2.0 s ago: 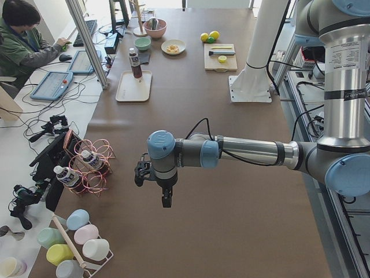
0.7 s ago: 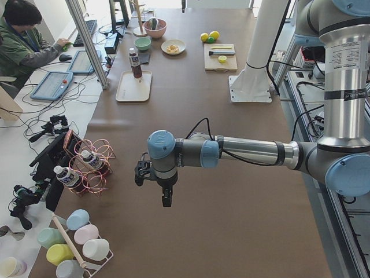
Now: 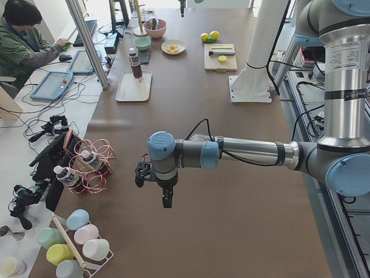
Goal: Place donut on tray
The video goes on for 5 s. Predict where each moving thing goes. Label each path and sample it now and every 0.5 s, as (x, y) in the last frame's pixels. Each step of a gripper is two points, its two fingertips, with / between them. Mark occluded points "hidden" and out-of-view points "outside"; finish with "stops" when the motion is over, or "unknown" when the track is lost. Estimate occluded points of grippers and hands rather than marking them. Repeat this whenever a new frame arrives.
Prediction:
cream round plate: (173, 47) (173, 47) (173, 47) (173, 47) (173, 47) (173, 47) (173, 47) (173, 48) (171, 50) (172, 54) (178, 62)
golden twisted donut: (172, 49) (172, 49) (172, 49) (172, 49) (172, 49) (172, 49) (172, 49) (172, 50) (171, 53) (171, 57) (177, 65)
robot's left gripper: (169, 205)/(171, 184) (169, 205)/(171, 184) (170, 205)/(171, 184) (168, 205)/(170, 184) (166, 203)/(168, 182) (164, 202)/(167, 181) (163, 202)/(167, 181) (163, 201)/(167, 181) (163, 201)/(167, 180) (163, 199)/(167, 179) (162, 190)/(166, 170)
robot's right gripper: (182, 19)/(182, 13) (178, 26)/(177, 21) (177, 31)/(175, 25) (178, 33)/(176, 27) (175, 39)/(175, 33) (173, 42)/(174, 36) (174, 44)/(175, 39) (175, 43)/(175, 42) (174, 43)/(174, 43) (171, 48)/(171, 48) (176, 59)/(176, 59)

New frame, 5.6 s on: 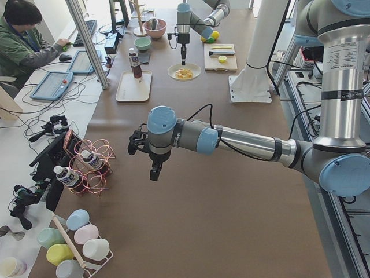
cream round plate: (184, 71) (192, 80) (197, 89) (192, 98) (185, 98) (179, 98) stops
golden twisted donut: (184, 74) (191, 83) (196, 92) (193, 102) hidden hidden hidden hidden hidden hidden hidden
robot's left gripper: (155, 175)/(161, 156) (148, 157)/(156, 139) (146, 141)/(151, 123) (157, 137)/(159, 119) (166, 135)/(167, 118) (169, 127)/(169, 111) (169, 124)/(169, 112) (171, 124)/(171, 113) (172, 122)/(172, 114) (172, 118)/(172, 117) (172, 118)/(172, 118)
robot's right gripper: (186, 69)/(186, 69) (193, 76)/(193, 76) (195, 84)/(195, 84) (190, 91)/(190, 90) (180, 91)/(180, 91) stops

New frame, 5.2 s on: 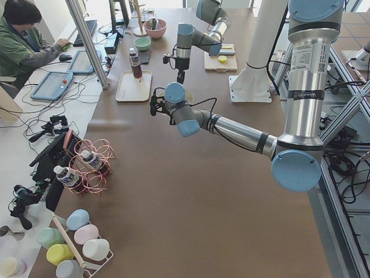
cream round plate: (178, 97) (168, 99) (147, 98) (127, 96) (128, 88) (129, 83) (130, 86) stops
golden twisted donut: hidden hidden hidden (126, 98) (127, 91) (128, 86) (130, 89) stops
robot's left gripper: (171, 119)/(171, 118) (164, 120)/(164, 120) (141, 116)/(141, 115) (129, 107)/(129, 106) (130, 97)/(130, 97) (133, 92)/(132, 92) (137, 101)/(135, 93) (145, 119)/(144, 106) (149, 159)/(151, 143) (151, 196)/(157, 176) (162, 213)/(167, 190)
robot's right gripper: (179, 91)/(180, 89) (180, 86)/(182, 82) (171, 78)/(173, 74) (165, 67)/(166, 63) (168, 56)/(167, 52) (172, 50)/(170, 46) (172, 50)/(170, 46) (173, 49)/(171, 45) (170, 40)/(169, 35) (172, 23)/(170, 18) (176, 7)/(174, 1)

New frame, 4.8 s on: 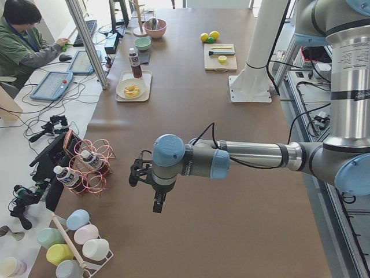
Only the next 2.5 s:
robot's left gripper: (157, 206)/(162, 184) (164, 216)/(169, 193) (165, 226)/(170, 203) (169, 230)/(173, 207) stops
robot's right gripper: (174, 12)/(172, 6) (178, 7)/(177, 1) (180, 8)/(179, 2) stops

